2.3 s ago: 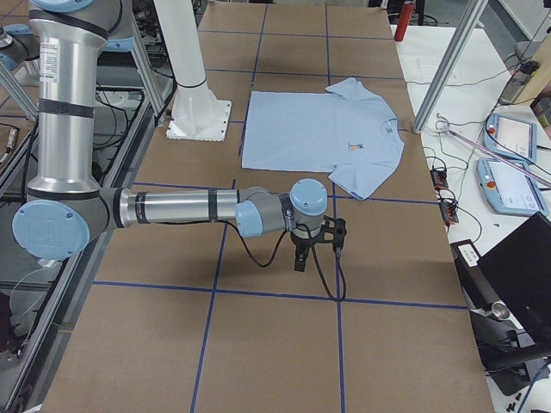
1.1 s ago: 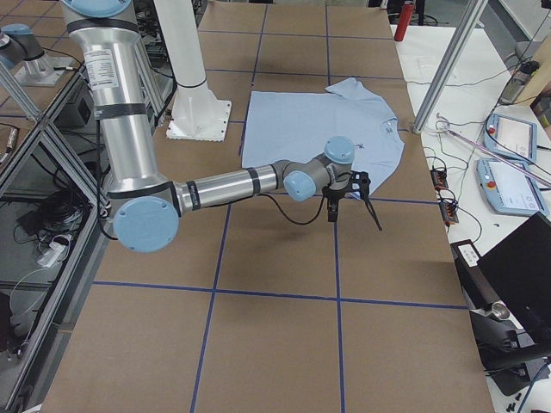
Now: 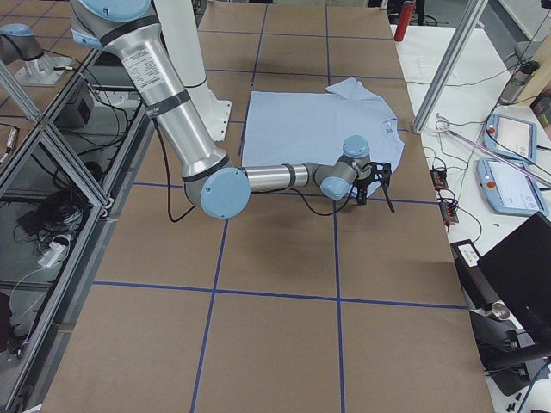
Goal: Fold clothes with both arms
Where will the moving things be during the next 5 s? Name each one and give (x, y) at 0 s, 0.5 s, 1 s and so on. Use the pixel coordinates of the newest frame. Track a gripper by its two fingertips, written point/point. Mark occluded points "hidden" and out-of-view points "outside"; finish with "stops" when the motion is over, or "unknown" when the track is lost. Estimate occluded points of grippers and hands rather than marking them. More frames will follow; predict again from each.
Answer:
robot's left gripper: outside/(311, 1) outside/(311, 1) outside/(310, 1) outside/(311, 1) (324, 7)/(320, 11) (339, 39)/(338, 44) (348, 67)/(350, 73) (350, 75)/(351, 80) (350, 76)/(351, 81) stops
robot's right gripper: (366, 187)/(364, 203) (364, 194)/(364, 199) (359, 170)/(359, 171) (365, 147)/(365, 147) (364, 129)/(361, 140) (340, 124)/(336, 144) (329, 127)/(325, 147) (329, 129)/(324, 150) stops

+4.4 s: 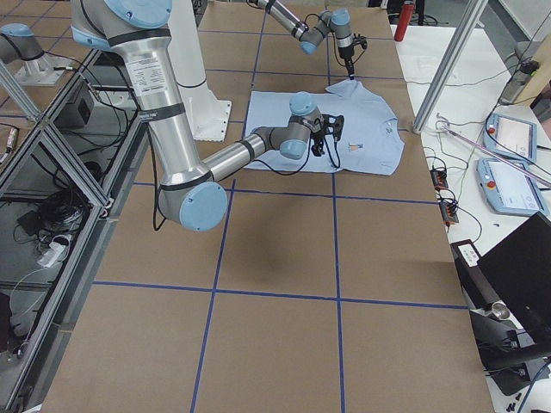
robot's left gripper: (350, 77)/(351, 81) (350, 80)/(350, 82) (350, 81)/(350, 81) (352, 79)/(352, 79) (345, 90)/(345, 90) (350, 104)/(350, 104) (349, 105)/(350, 106) (328, 93)/(332, 96) (309, 81)/(311, 82) stops
robot's right gripper: (327, 133)/(323, 153) (327, 133)/(323, 154) (327, 133)/(323, 154) (327, 133)/(323, 154) (328, 137)/(323, 157) (328, 142)/(324, 162) (328, 142)/(324, 162) (319, 137)/(312, 156) (270, 137)/(260, 154) (246, 148)/(234, 162) (248, 159)/(238, 171)

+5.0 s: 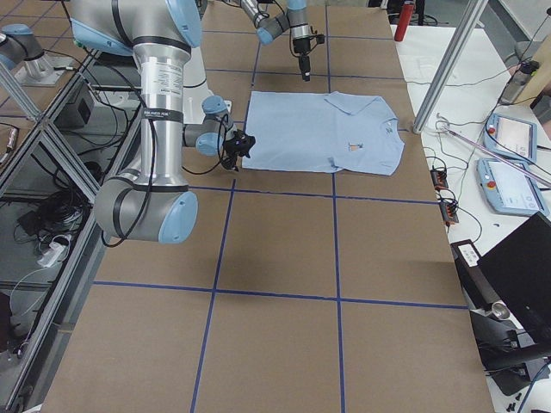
light blue t-shirt: (323, 133) (323, 133) (323, 133) (323, 133) (323, 132) (323, 132) (323, 132) (323, 132) (321, 132) (316, 130) (310, 129)
robot's left gripper: (305, 81)/(307, 82) (305, 82)/(307, 83) (304, 82)/(307, 83) (304, 82)/(307, 84) (295, 87)/(298, 90) (264, 87)/(268, 93) (255, 88)/(258, 95) (251, 92)/(252, 95) (251, 94)/(251, 94) (250, 92)/(250, 92) (239, 78)/(239, 78)
robot's right gripper: (248, 158)/(237, 170) (249, 160)/(239, 172) (251, 158)/(242, 169) (247, 166)/(246, 167) (246, 160)/(246, 160) (246, 160)/(246, 160) (246, 160)/(246, 160) (247, 160)/(247, 160) (249, 160)/(248, 160) (249, 158)/(249, 158) (235, 150)/(234, 151)

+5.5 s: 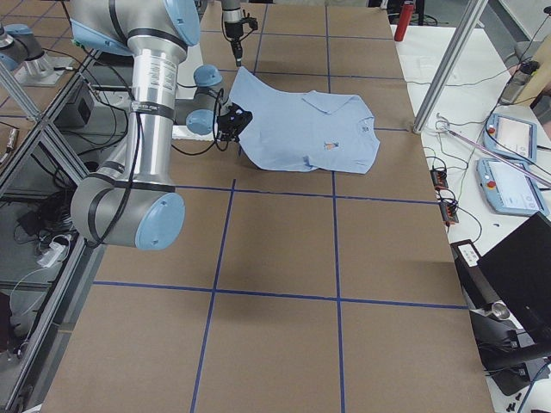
light blue t-shirt: (302, 128) (313, 129) (325, 129) (334, 130) (337, 132) (339, 134) stops
robot's left gripper: (239, 68)/(239, 68) (285, 71)/(285, 71) (331, 76)/(331, 76) (348, 84)/(348, 84) (351, 88)/(351, 88) (352, 89)/(352, 89) (352, 89)/(353, 89) (352, 87)/(353, 89) (351, 84)/(352, 85) stops
robot's right gripper: (237, 141)/(237, 141) (287, 140)/(287, 140) (338, 152)/(338, 152) (364, 161)/(364, 161) (367, 164)/(367, 165) (373, 166)/(373, 166) (372, 171)/(372, 171) (374, 171)/(373, 174) (370, 166)/(369, 171) (334, 169)/(330, 176) (321, 166)/(316, 173)

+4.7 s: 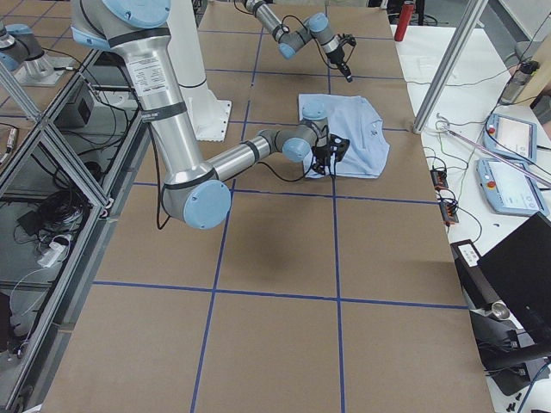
light blue t-shirt: (342, 137) (342, 137) (342, 137) (335, 141) (326, 147) (317, 153) (305, 156) (291, 158) (277, 160) stops
robot's left gripper: (349, 81)/(350, 83) (349, 81)/(350, 83) (349, 81)/(351, 82) (349, 81)/(351, 82) (349, 81)/(351, 82) (345, 81)/(346, 82) (325, 84)/(327, 84) (296, 89)/(298, 90) (276, 104)/(279, 106) (284, 106)/(286, 108) (288, 108)/(291, 110)
robot's right gripper: (328, 166)/(323, 174) (319, 167)/(314, 174) (314, 169)/(309, 177) (312, 172)/(307, 180) (309, 175)/(308, 176) (283, 171)/(283, 172) (228, 153)/(228, 153) (219, 141)/(213, 150) (264, 134)/(253, 151) (278, 140)/(266, 157) (279, 141)/(267, 158)

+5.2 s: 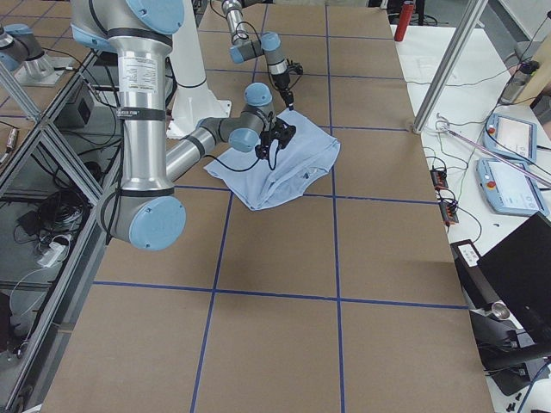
light blue t-shirt: (275, 160) (286, 152) (297, 144) (308, 136) (317, 132) (326, 129) stops
robot's left gripper: (289, 108)/(292, 111) (291, 111)/(292, 111) (309, 99)/(309, 99) (335, 89)/(336, 90) (368, 91)/(368, 91) (375, 96)/(375, 96) (369, 92)/(371, 93) (357, 84)/(358, 85) (349, 84)/(351, 85) stops
robot's right gripper: (279, 141)/(267, 158) (279, 141)/(267, 158) (280, 141)/(268, 158) (285, 139)/(273, 156) (292, 136)/(280, 154) (298, 134)/(287, 151) (304, 123)/(293, 139) (300, 125)/(289, 140) (290, 131)/(280, 145) (286, 135)/(277, 148) (284, 138)/(275, 150)

